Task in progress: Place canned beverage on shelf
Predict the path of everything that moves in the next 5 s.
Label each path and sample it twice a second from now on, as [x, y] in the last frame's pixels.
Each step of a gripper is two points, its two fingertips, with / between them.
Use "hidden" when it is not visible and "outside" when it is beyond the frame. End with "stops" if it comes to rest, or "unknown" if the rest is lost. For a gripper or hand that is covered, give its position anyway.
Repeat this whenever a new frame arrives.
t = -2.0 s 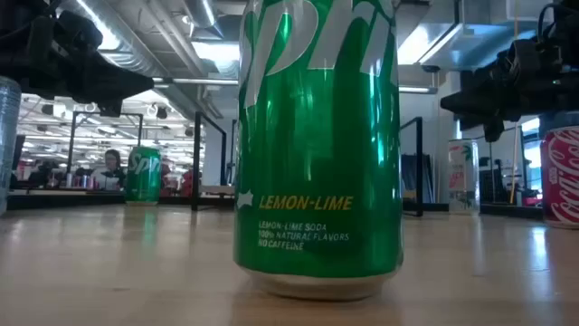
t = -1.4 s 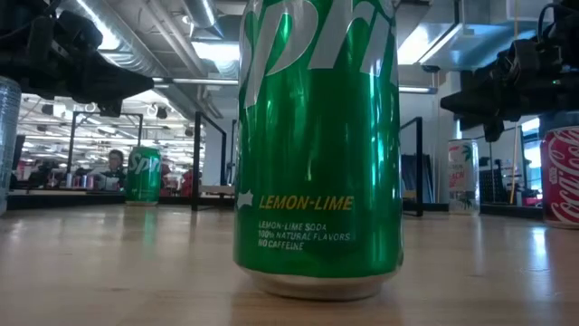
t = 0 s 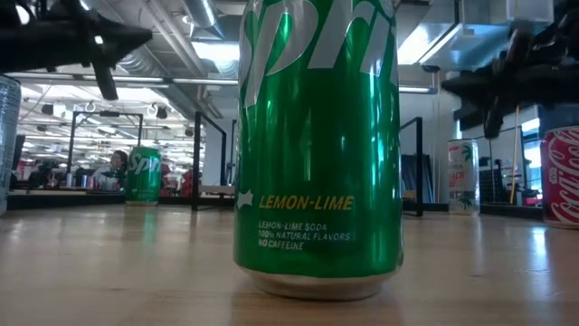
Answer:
robot's left gripper: [151, 32]/[151, 32] [150, 12]/[150, 12] [150, 13]/[150, 13] [151, 17]/[151, 17] [155, 26]/[155, 26] [156, 31]/[156, 31] [156, 31]/[156, 31] [156, 32]/[156, 32] [158, 38]/[158, 38] stops
robot's right gripper: [442, 79]/[442, 81] [409, 33]/[408, 34] outside/[335, 1] [312, 12]/[317, 36] [302, 57]/[309, 81] [300, 124]/[309, 132] [304, 143]/[312, 147] [328, 100]/[334, 107] [360, 111]/[366, 112] [363, 130]/[364, 132] [363, 137]/[364, 139]

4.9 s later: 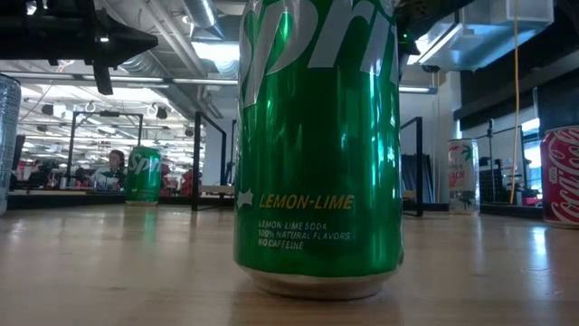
red Coca-Cola can: [565, 177] [565, 177] [565, 177] [565, 177] [565, 177] [567, 177] [434, 77] hidden hidden hidden [390, 155]
robot's right gripper: [363, 138]/[363, 139] [371, 91]/[376, 102] [435, 58]/[442, 75] [510, 92]/[520, 103] [566, 130]/[572, 132] outside [435, 52]/[436, 73] [374, 100]/[370, 102] [380, 130]/[376, 130] [383, 135]/[381, 135] [392, 141]/[389, 140]

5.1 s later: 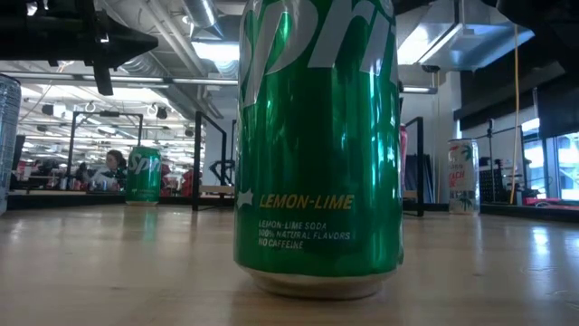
green Sprite can: [318, 141] [318, 141] [318, 141] [318, 141] [318, 141] [317, 141] [318, 108] [320, 67] [318, 84] [321, 114] [324, 142]
robot's left gripper: [158, 42]/[158, 42] [157, 38]/[157, 38] [168, 34]/[165, 21] outside outside outside outside outside outside [218, 16]/[221, 3] [218, 16]/[221, 3]
robot's right gripper: [392, 141]/[388, 140] [389, 110]/[388, 115] [366, 19]/[360, 43] outside outside outside/[306, 27] [326, 79]/[314, 115] outside/[312, 25] [316, 73]/[321, 80] [318, 104]/[320, 108] [321, 131]/[322, 134]

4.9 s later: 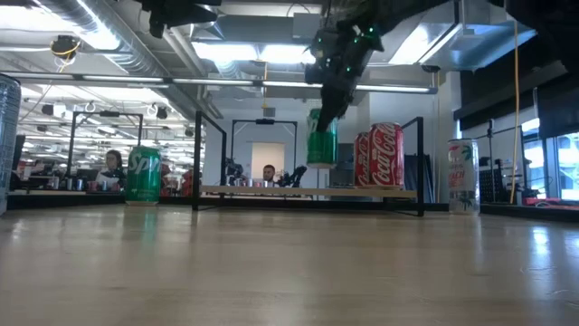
green Sprite can: [323, 139] [326, 154] [329, 157] stops
robot's left gripper: [218, 16]/[221, 3] [218, 16]/[221, 3] [218, 16]/[221, 3] [216, 19]/[221, 7] [213, 14]/[219, 1] [182, 60]/[199, 47] [185, 62]/[206, 43] [199, 61]/[218, 37] [159, 99]/[189, 96] [140, 132]/[170, 136] [136, 149]/[166, 154]
robot's right gripper: [320, 127]/[321, 130] [323, 145]/[324, 147] [326, 147]/[326, 149] [329, 146]/[328, 149] [327, 94]/[329, 100] [326, 68]/[326, 75] [329, 62]/[324, 73] [331, 67]/[327, 76] [331, 67]/[328, 77] stops

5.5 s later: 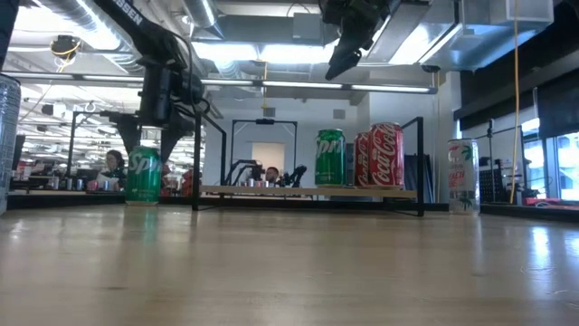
green Sprite can: [143, 176] [165, 132] [187, 89] [217, 48] [281, 19] [309, 9] [319, 6] [319, 7] [318, 13] [322, 42] [334, 102]
robot's left gripper: [135, 160]/[164, 163] [138, 158]/[157, 159] [150, 97]/[167, 97] [211, 33]/[227, 20] [266, 8]/outside outside outside outside outside [310, 33]/[322, 17] [331, 91]/[342, 83]
robot's right gripper: [332, 64]/[329, 77] [338, 66]/[334, 80] [362, 40]/[352, 60] [385, 19]/[372, 44] outside/[363, 17] outside/[349, 15] [349, 4]/[347, 7] [345, 7]/[345, 7] [344, 13]/[344, 13] [380, 18]/[380, 18] [386, 14]/[386, 14]

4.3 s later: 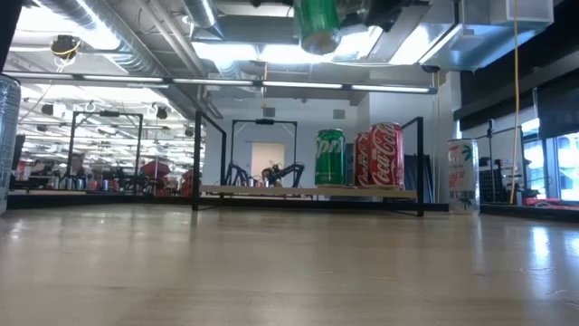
green Sprite can: [317, 18] [329, 78] [339, 130] [336, 147] [335, 154] stops
robot's left gripper: [308, 7]/outside [319, 70]/[331, 59] [335, 114]/[345, 107] [332, 131]/[341, 127] [333, 135]/[343, 132] [333, 128]/[346, 125] [341, 71]/[359, 54] [319, 29]/[336, 1] outside [105, 4]/outside [58, 44]/[44, 13]
robot's right gripper: [369, 23]/[369, 24] [386, 14]/[386, 15] [387, 14]/[387, 14] [387, 14]/[387, 14] [387, 14]/[387, 15] [387, 14]/[387, 15] [387, 17]/[387, 17] [373, 9]/[373, 11] outside/[329, 1] outside outside

